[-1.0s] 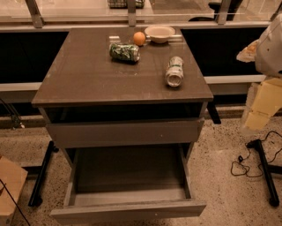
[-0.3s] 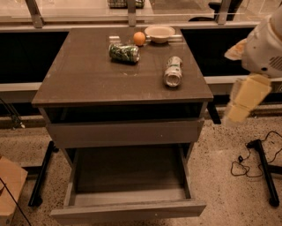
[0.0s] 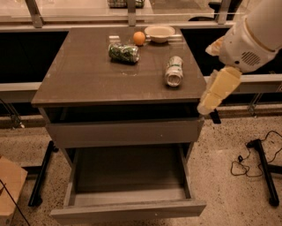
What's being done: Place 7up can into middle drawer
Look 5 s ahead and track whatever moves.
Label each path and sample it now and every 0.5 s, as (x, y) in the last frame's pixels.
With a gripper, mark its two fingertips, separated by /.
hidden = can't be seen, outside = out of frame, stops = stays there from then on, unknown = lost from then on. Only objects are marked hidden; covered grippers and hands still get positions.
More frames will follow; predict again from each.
white and green 7up can: (175, 72) (175, 72) (175, 72) (175, 72) (175, 72) (173, 71) (168, 70) (162, 67) (157, 62) (154, 74) (152, 85)
robot gripper with yellow fingers: (202, 111)/(206, 50) (193, 101)/(200, 46) (183, 96)/(195, 46) (174, 93)/(190, 48) (164, 90)/(185, 50) (158, 90)/(177, 58) (157, 86)/(169, 64) (157, 80)/(162, 67) (156, 75)/(158, 63) (157, 88)/(158, 67) (158, 101)/(157, 72)

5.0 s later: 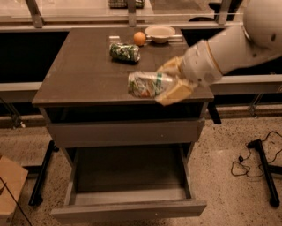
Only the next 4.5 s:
white and green 7up can: (152, 85) (159, 124) (156, 140) (153, 148) (150, 153) (147, 161) (145, 170) (143, 177) (143, 181) (143, 185)
robot gripper with yellow fingers: (158, 101)/(157, 72) (164, 137)/(163, 110) (160, 153)/(161, 129) (156, 159)/(159, 137) (153, 164)/(156, 143) (149, 172)/(153, 153) (146, 180)/(150, 164) (143, 187)/(148, 173) (141, 190)/(146, 177) (139, 191)/(146, 177)

